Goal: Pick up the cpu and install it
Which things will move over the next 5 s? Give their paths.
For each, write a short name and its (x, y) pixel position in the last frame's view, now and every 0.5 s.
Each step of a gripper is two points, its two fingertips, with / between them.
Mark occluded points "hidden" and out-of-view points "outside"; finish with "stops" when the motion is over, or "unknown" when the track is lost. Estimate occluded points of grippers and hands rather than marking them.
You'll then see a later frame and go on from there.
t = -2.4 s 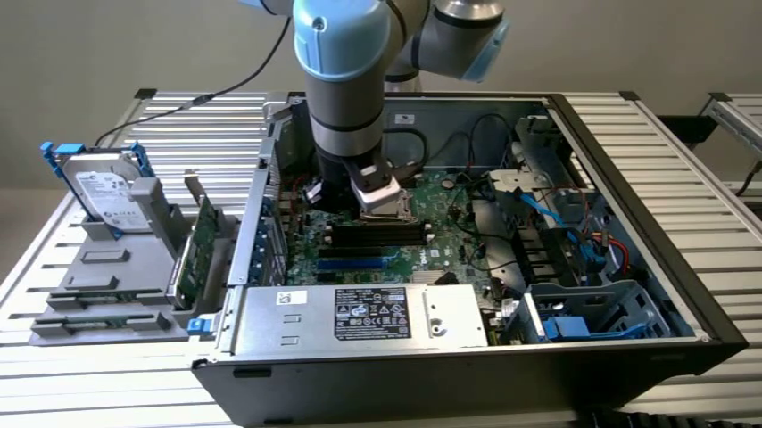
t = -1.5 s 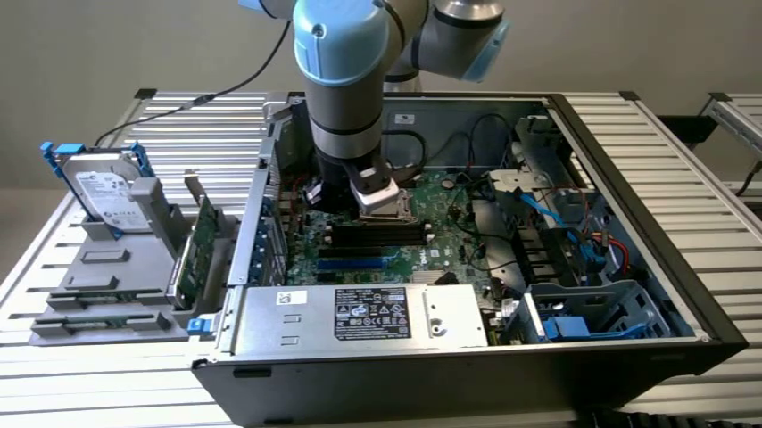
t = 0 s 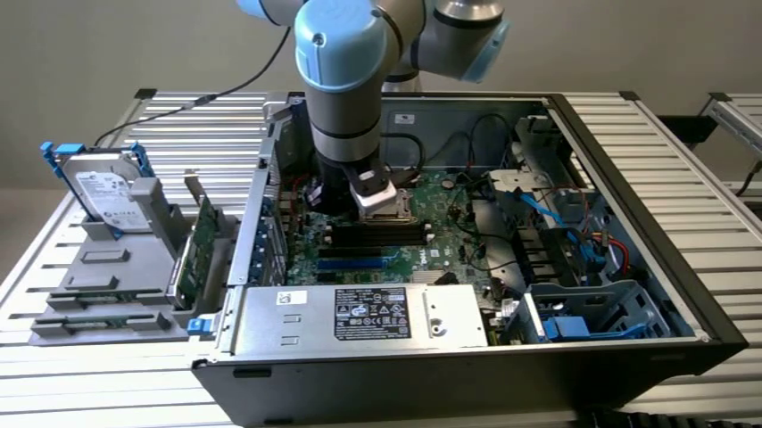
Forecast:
gripper: (353, 218)/(354, 218) (353, 218)/(354, 218) (353, 220)/(354, 220) (354, 221)/(354, 221) (353, 217)/(354, 216) (353, 212)/(354, 212) (353, 206)/(353, 206) (353, 197)/(353, 197) (352, 187)/(353, 187) (352, 178)/(352, 177) (352, 178)/(352, 177)

